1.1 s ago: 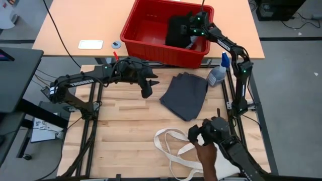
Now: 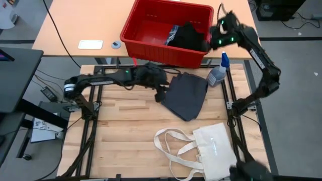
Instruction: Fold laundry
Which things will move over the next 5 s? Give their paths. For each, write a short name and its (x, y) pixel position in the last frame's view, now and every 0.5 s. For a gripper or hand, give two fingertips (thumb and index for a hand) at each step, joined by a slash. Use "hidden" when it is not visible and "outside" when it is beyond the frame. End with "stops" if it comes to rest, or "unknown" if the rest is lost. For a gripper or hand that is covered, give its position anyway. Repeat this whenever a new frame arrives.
folded gray garment: (185, 96) (185, 96) (184, 97) (184, 97) (182, 99) (181, 99) (172, 69) (169, 39) (175, 31) (181, 31) (182, 33)
human hand on the right: outside outside outside outside outside outside outside (198, 148)/(209, 137) (201, 144)/(212, 133) (208, 140)/(220, 130) (218, 143)/(232, 133)
robot's left gripper: (170, 84)/(170, 88) (181, 99)/(182, 103) (172, 102)/(174, 105) (173, 105)/(175, 108) (176, 108)/(177, 111) (177, 107)/(178, 111) (168, 84)/(169, 88) (158, 76)/(160, 81) (148, 79)/(150, 84) (145, 70)/(146, 75) (143, 68)/(145, 73)
robot's right gripper: (195, 49)/(200, 47) (198, 84)/(203, 85) (199, 97)/(204, 99) (195, 101)/(200, 103) (191, 98)/(196, 100) (185, 99)/(186, 100) (174, 75)/(175, 75) (176, 26)/(177, 26) (183, 17)/(183, 17) (186, 29)/(188, 28) (190, 20)/(197, 18)

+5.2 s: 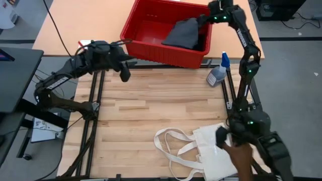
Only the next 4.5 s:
robot's left gripper: (136, 58)/(138, 63) (131, 69)/(133, 72) (120, 70)/(123, 73) (118, 68)/(121, 71) (119, 80)/(120, 84) (119, 80)/(121, 84) (127, 91)/(128, 94) stops
robot's right gripper: (195, 19)/(203, 17) (207, 29)/(214, 27) (200, 40)/(207, 37) (177, 60)/(182, 53) (182, 78)/(185, 72) (191, 88)/(193, 84) (194, 92)/(196, 88) stops

